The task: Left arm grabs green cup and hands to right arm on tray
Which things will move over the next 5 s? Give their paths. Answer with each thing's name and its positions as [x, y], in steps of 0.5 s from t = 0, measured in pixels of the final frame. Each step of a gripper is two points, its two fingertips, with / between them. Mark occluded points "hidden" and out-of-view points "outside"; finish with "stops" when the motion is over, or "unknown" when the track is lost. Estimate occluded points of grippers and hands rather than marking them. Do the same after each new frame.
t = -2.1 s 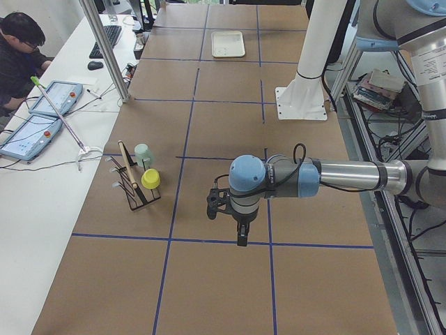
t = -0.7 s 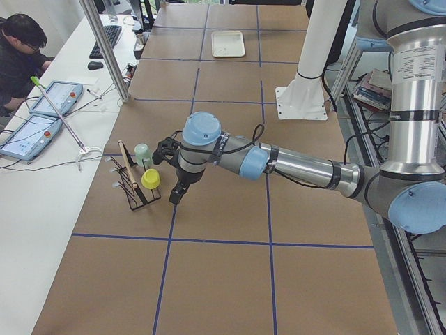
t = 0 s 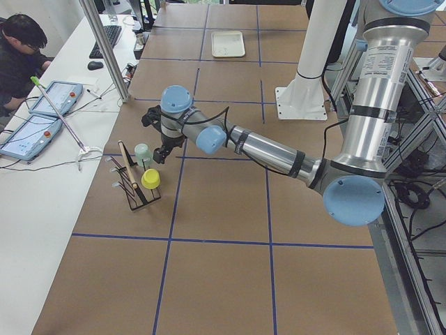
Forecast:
pale green cup: [144, 154] [144, 154] [144, 154] [144, 154] [144, 154] [144, 154] [142, 153] [139, 151] [137, 149] [146, 136] [156, 122]
robot's left gripper: [162, 162]/[179, 148] [145, 155]/[160, 140] [139, 151]/[153, 138] [139, 154]/[152, 142] [139, 158]/[152, 146] [138, 158]/[151, 146] [137, 160]/[150, 148] [138, 160]/[149, 150] [133, 154]/[143, 145] [136, 137]/[146, 128] [148, 124]/[156, 115]

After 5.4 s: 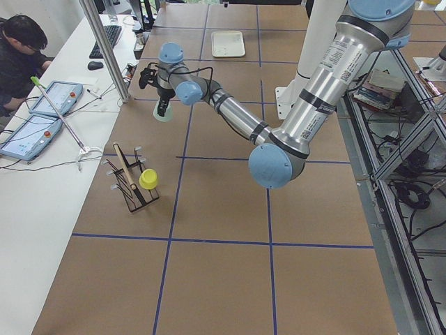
pale green cup: [163, 111] [173, 101] [190, 90] [208, 78] [224, 69] [239, 60] [248, 55] [250, 54] [252, 53] stops
robot's left gripper: [162, 115]/[167, 104] [175, 108]/[176, 95] [192, 100]/[191, 87] [210, 88]/[208, 75] [234, 76]/[233, 63] [245, 67]/[244, 55] [251, 64]/[250, 51] [252, 61]/[251, 49] stops
robot's right gripper: [225, 9]/[223, 4] [217, 18]/[217, 15] [219, 25]/[220, 27] [232, 35]/[232, 43] [246, 33]/[246, 47] [249, 37]/[249, 53] [248, 38]/[248, 53] [248, 37]/[248, 53] [248, 37]/[248, 53] [249, 40]/[249, 53] [251, 46]/[251, 52]

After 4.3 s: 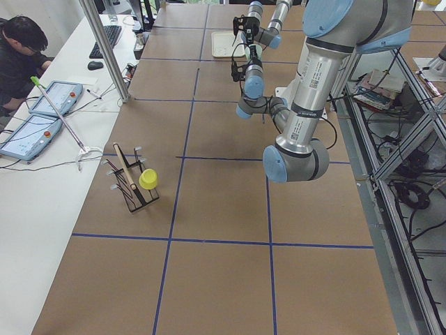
pale green cup: [254, 52] [254, 52] [254, 52] [254, 53] [247, 57] [236, 63] [227, 66] [224, 52] [223, 37] [225, 22] [227, 8]
robot's left gripper: [254, 61]/[254, 48] [255, 61]/[254, 48] [255, 61]/[254, 49] [253, 64]/[252, 47] [241, 69]/[240, 52] [218, 89]/[215, 71] [198, 118]/[196, 100] [192, 152]/[194, 134] [191, 183]/[199, 165] [198, 223]/[208, 201] [218, 239]/[225, 214]
robot's right gripper: [248, 38]/[249, 53] [251, 44]/[251, 53] [251, 47]/[252, 52] [253, 47]/[253, 48] [253, 48]/[253, 49] [241, 59]/[241, 60] [225, 68]/[225, 68] [224, 56]/[224, 56] [221, 40]/[221, 39] [222, 18]/[222, 18] [228, 12]/[228, 12]

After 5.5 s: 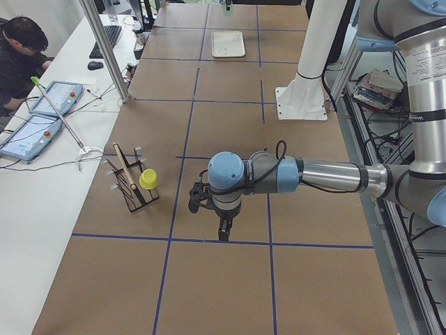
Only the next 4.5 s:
pale green cup: [227, 8] [225, 18] [224, 27] [224, 31] [225, 35] stops
robot's left gripper: [226, 235]/[230, 210] [225, 234]/[230, 209] [225, 234]/[230, 209] [225, 234]/[230, 209] [224, 233]/[229, 207] [224, 233]/[229, 207] [223, 235]/[229, 210] [224, 237]/[230, 211] [229, 240]/[233, 215] [231, 244]/[235, 219]
robot's right gripper: [226, 13]/[226, 13] [223, 20]/[223, 19] [223, 31]/[223, 30] [224, 37]/[224, 37] [225, 40]/[224, 37] [227, 31]/[225, 26] [230, 9]/[227, 4] [239, 3]/outside stops

